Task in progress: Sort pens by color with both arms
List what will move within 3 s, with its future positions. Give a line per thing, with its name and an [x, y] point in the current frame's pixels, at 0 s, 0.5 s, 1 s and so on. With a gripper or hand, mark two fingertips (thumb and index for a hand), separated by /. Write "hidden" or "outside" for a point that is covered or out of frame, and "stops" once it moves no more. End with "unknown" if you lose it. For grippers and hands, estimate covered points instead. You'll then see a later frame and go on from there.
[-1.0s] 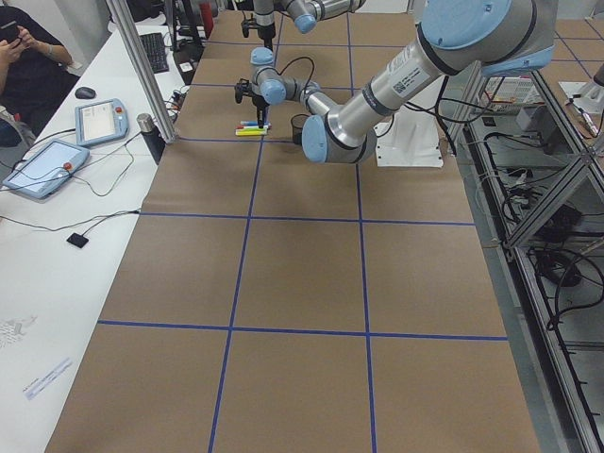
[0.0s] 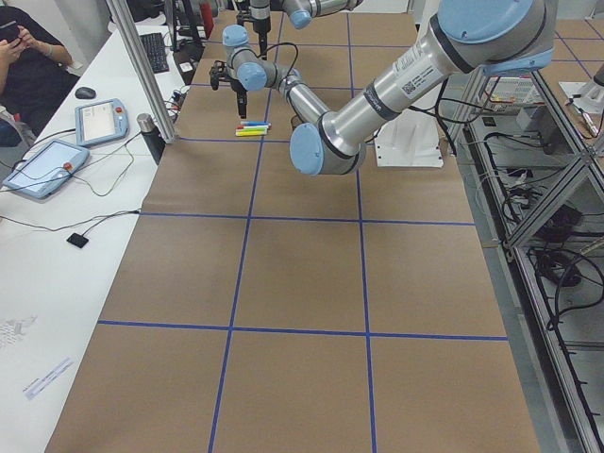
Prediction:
hand on the left: [19, 41]/[25, 44] [19, 41]/[25, 44] [19, 41]/[25, 44] [19, 41]/[25, 44] [19, 41]/[25, 44] [21, 43]/[29, 47] [32, 51]/[39, 57]
hand on the right: [19, 27]/[18, 34] [19, 27]/[18, 34] [19, 27]/[18, 34] [19, 27]/[18, 34] [19, 27]/[18, 34] [23, 31]/[23, 37] [43, 41]/[43, 48]
robot's left gripper: [245, 119]/[245, 101] [219, 142]/[223, 122] [195, 189]/[204, 165] [192, 248]/[205, 220] [226, 282]/[237, 251] [255, 293]/[264, 261] [271, 299]/[279, 266]
robot's right gripper: [265, 62]/[266, 51] [253, 57]/[254, 48] [244, 45]/[245, 37] [248, 31]/[247, 23] [264, 23]/[263, 16] [281, 19]/[280, 12] [287, 14]/[286, 7]

